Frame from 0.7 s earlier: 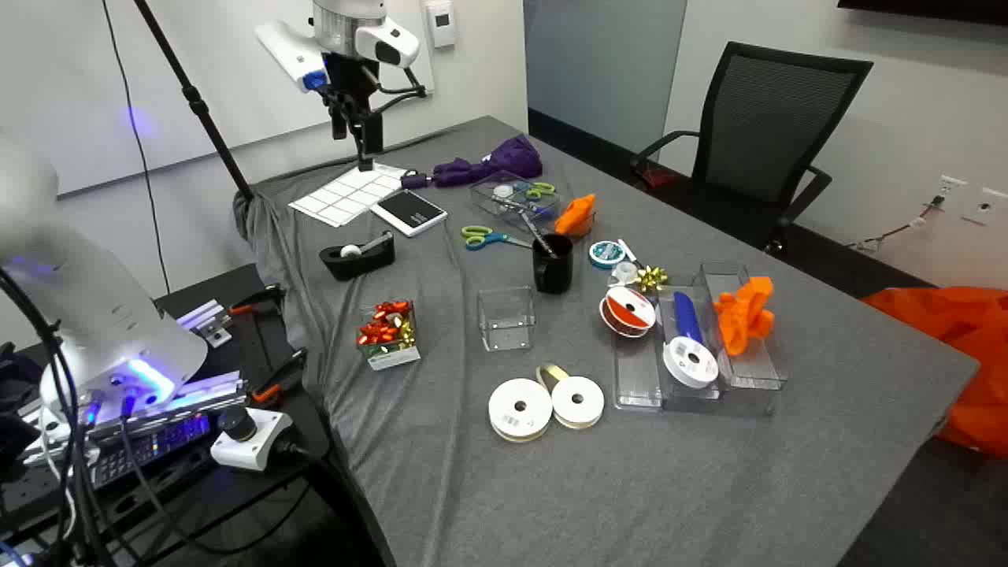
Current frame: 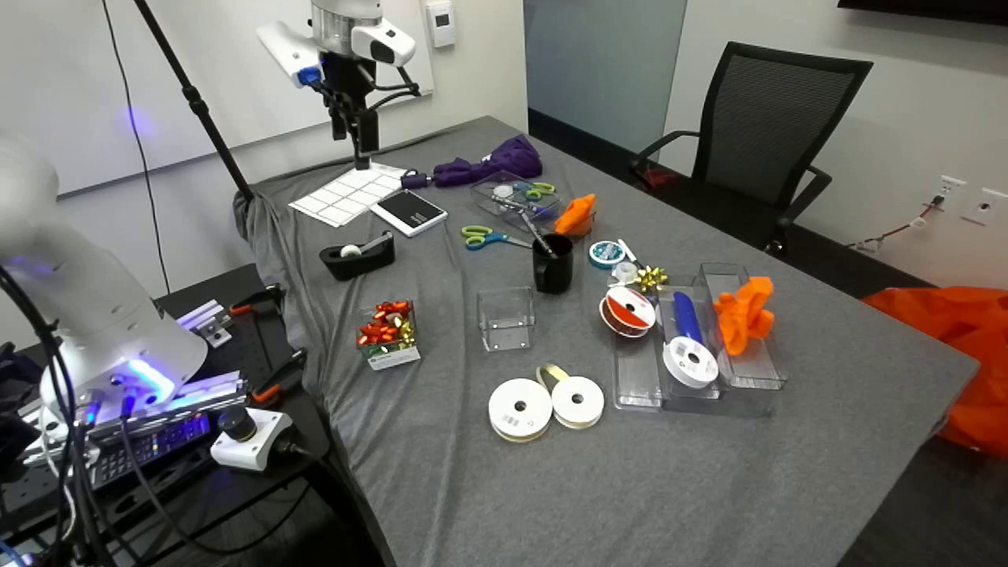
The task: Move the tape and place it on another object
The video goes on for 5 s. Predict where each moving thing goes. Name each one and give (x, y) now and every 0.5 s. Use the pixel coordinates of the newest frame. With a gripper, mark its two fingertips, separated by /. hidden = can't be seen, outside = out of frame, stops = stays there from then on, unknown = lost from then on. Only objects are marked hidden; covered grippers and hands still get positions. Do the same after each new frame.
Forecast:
black tape dispenser: (358, 257) (358, 257) (358, 257) (358, 257) (358, 257) (358, 256) (360, 254) (361, 252) (368, 241) (383, 216) (397, 191)
gripper: (364, 167)/(342, 140) (360, 182)/(348, 161) (355, 229)/(346, 209) (356, 263)/(348, 241) (349, 267)/(341, 244) (346, 262)/(336, 238) (352, 276)/(343, 256) (353, 275)/(347, 260) (361, 255)/(360, 241) (367, 205)/(377, 195) (378, 181)/(394, 172)

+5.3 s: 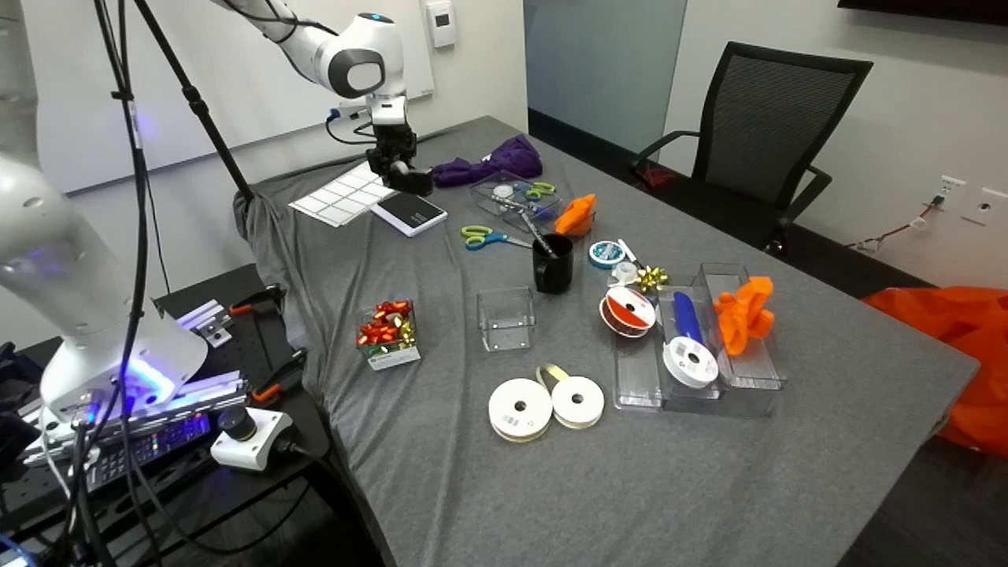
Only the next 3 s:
black tape dispenser: (405, 178) (406, 188) (405, 194) (402, 203) stops
gripper: (390, 185)/(406, 175) (391, 196)/(407, 186) (390, 199)/(406, 189) (387, 207)/(404, 198) (391, 203)/(410, 192) (392, 205)/(416, 190) (387, 187)/(411, 171)

